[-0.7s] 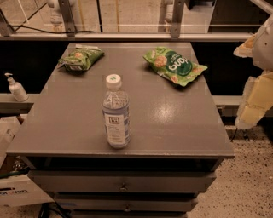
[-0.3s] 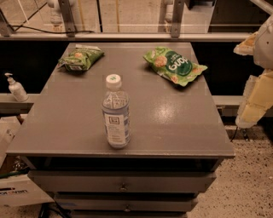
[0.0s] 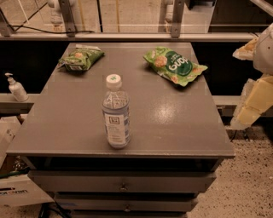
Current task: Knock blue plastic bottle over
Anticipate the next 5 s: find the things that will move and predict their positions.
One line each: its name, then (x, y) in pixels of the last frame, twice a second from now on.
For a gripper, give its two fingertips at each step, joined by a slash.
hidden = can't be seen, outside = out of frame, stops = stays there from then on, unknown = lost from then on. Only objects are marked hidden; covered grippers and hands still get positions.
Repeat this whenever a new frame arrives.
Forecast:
clear plastic bottle with white cap: (116, 114) (116, 114) (116, 114) (116, 114) (116, 114) (116, 114) (116, 114) (116, 114) (116, 114) (117, 110) (119, 97)
robot gripper: (234, 55)/(234, 127) (217, 67)/(211, 131) (201, 75)/(191, 136) (185, 82)/(173, 141) (170, 89)/(156, 146) (164, 89)/(144, 147) (159, 90)/(133, 148) (151, 85)/(117, 141) (145, 80)/(103, 130) (140, 73)/(95, 117) (136, 65)/(90, 101)

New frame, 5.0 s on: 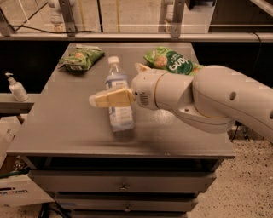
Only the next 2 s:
clear plastic bottle with white cap: (119, 97) (105, 95) (101, 96) (99, 97) (94, 98)
robot gripper: (136, 65)/(90, 101) (138, 62)/(93, 95) (144, 65)/(103, 98) (155, 68)/(121, 106) (168, 72)/(143, 116)

